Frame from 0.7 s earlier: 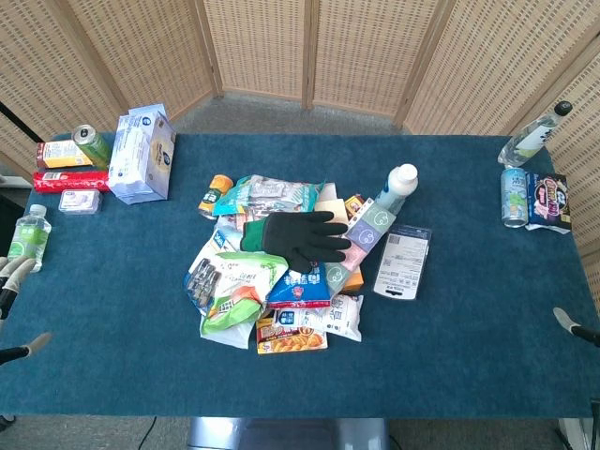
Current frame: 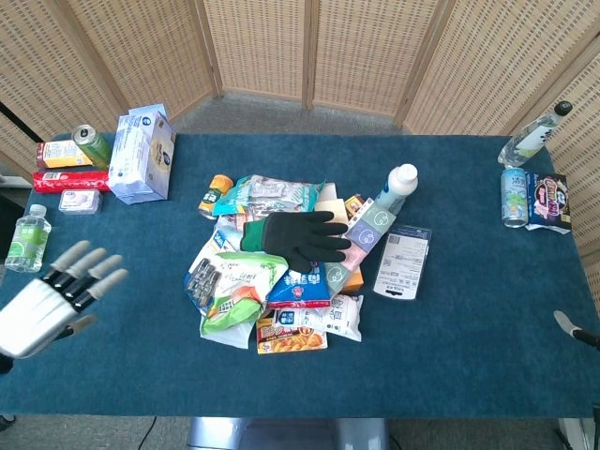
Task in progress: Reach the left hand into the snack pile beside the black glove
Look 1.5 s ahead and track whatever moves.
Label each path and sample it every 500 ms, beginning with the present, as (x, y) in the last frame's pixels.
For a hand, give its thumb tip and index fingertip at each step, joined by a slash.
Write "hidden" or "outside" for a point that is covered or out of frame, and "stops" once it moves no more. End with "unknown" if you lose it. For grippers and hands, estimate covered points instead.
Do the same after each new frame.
green and white snack bag: (240, 291) (240, 291) (237, 294) (223, 305)
white and blue pouch: (225, 287) (225, 287) (224, 290) (220, 302)
blue blister pack of metal items: (202, 284) (203, 284) (202, 285) (187, 292)
left robot hand: (94, 319)/(126, 273) (189, 296)/(220, 282) (242, 306)/(277, 297) (247, 317)/(265, 310)
right robot hand: (555, 312)/(598, 265) (563, 312)/(598, 266) (575, 310)/(598, 266) (576, 310)/(598, 266)

